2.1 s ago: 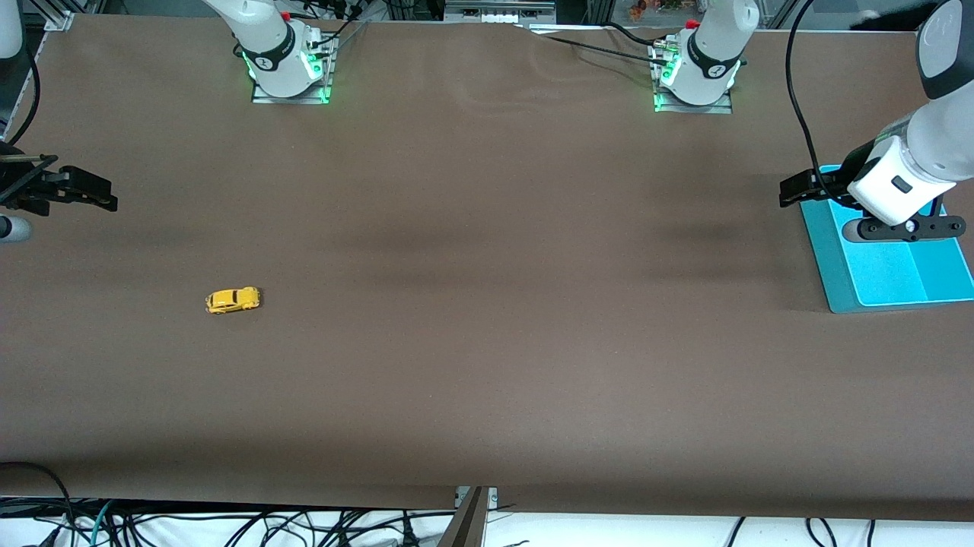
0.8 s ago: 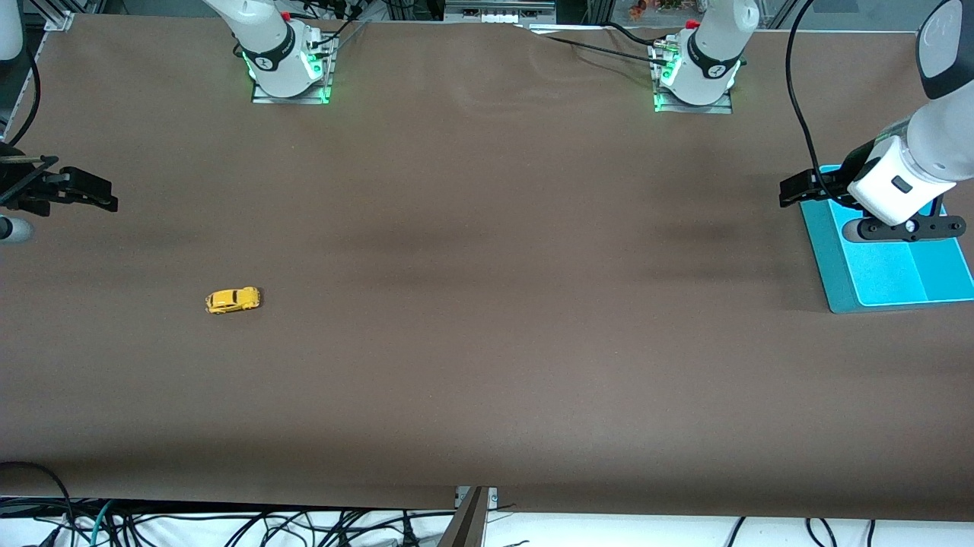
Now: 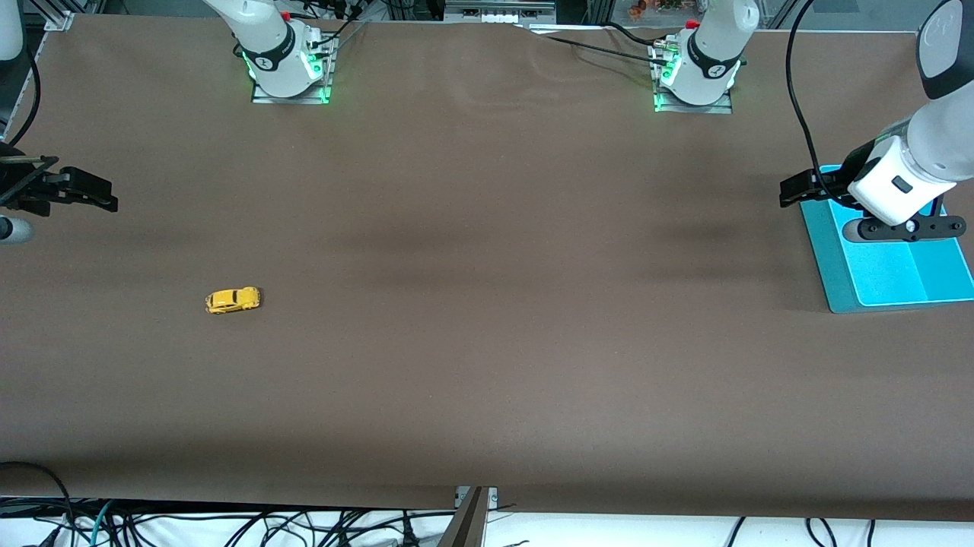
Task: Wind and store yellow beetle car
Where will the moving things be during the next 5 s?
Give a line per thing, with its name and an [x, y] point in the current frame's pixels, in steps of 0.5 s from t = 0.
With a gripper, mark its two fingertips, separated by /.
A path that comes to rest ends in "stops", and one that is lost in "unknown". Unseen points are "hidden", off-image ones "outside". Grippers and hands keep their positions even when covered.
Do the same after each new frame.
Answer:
robot's right gripper: [50, 210]/[112, 205] [52, 210]/[113, 206] [87, 222]/[146, 215] [132, 244]/[184, 227] [169, 288]/[205, 254] [202, 316]/[220, 275] [215, 324]/[223, 284] [219, 320]/[225, 282] [224, 310]/[226, 293] [233, 309]/[236, 293] [247, 308]/[250, 292]

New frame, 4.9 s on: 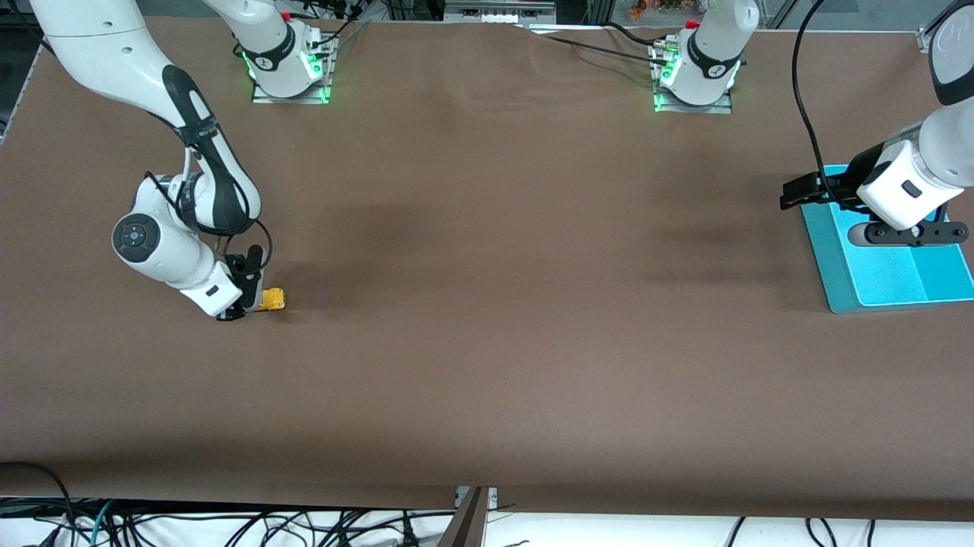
yellow beetle toy car: [259, 301] [218, 302] [191, 303] [258, 299] [391, 291] [523, 283] [690, 272] [779, 264] [790, 263] stops
robot's left gripper: [783, 200]/[836, 199] [782, 199]/[836, 199] [784, 194]/[837, 194] [785, 194]/[839, 193] [793, 195]/[847, 193] [798, 210]/[851, 208] stops
robot's right gripper: [250, 308]/[253, 292] [205, 310]/[209, 294] [175, 311]/[180, 295] [179, 319]/[187, 288] [169, 329]/[181, 291] [157, 337]/[169, 298] [140, 342]/[155, 301] [124, 338]/[151, 297] [113, 322]/[153, 286] [118, 279]/[167, 256] [120, 229]/[176, 216]

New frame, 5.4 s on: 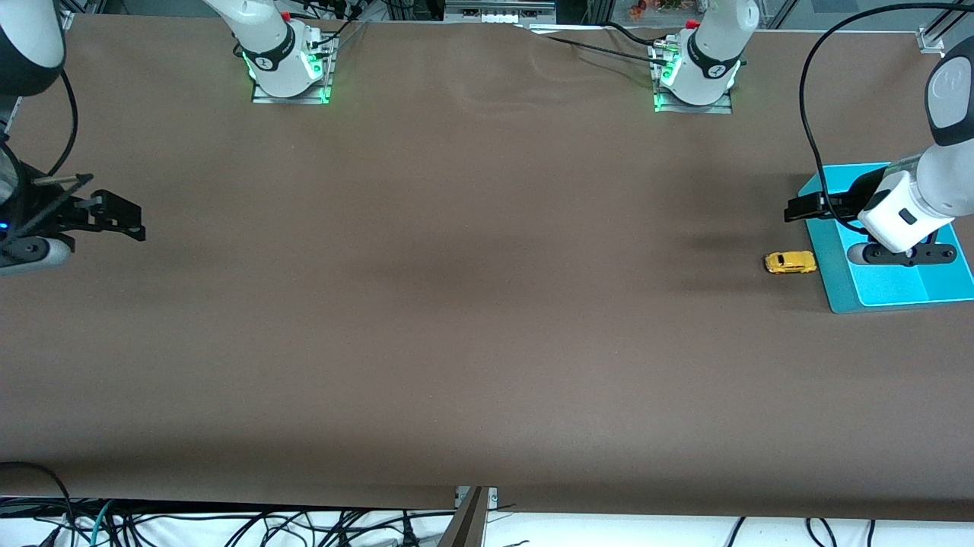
yellow beetle toy car: [790, 263] [790, 263] [790, 263] [790, 263] [790, 263] [790, 263] [805, 255] [837, 239] [869, 223] [876, 209] [855, 205]
robot's left gripper: [787, 212]/[838, 213] [795, 214]/[843, 224] [793, 228]/[830, 251] [770, 226]/[796, 256] [780, 233]/[799, 267] [785, 240]/[802, 273] [793, 256]/[802, 272] [815, 246]/[825, 265] [864, 215]/[871, 235] [872, 198]/[878, 217] [845, 196]/[850, 213]
robot's right gripper: [74, 245]/[138, 234] [51, 210]/[118, 202] [49, 197]/[115, 190] stops

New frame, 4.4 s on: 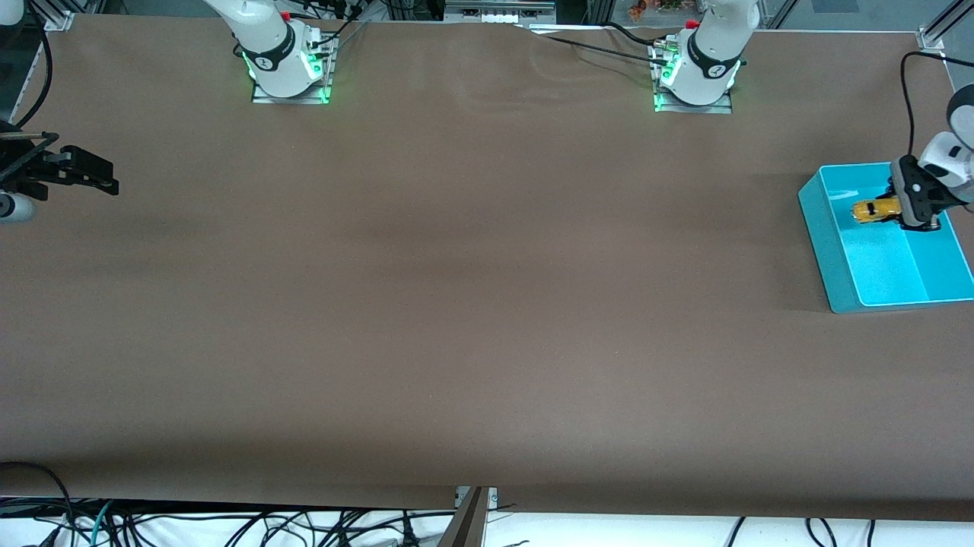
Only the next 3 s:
yellow beetle toy car: [878, 210] [856, 205] [846, 205] stops
robot's left gripper: [878, 199]/[884, 217] [845, 196]/[850, 213] [851, 187]/[861, 222] [898, 174]/[916, 213] [903, 201]/[948, 235] [813, 222]/[870, 231] [810, 214]/[870, 214]

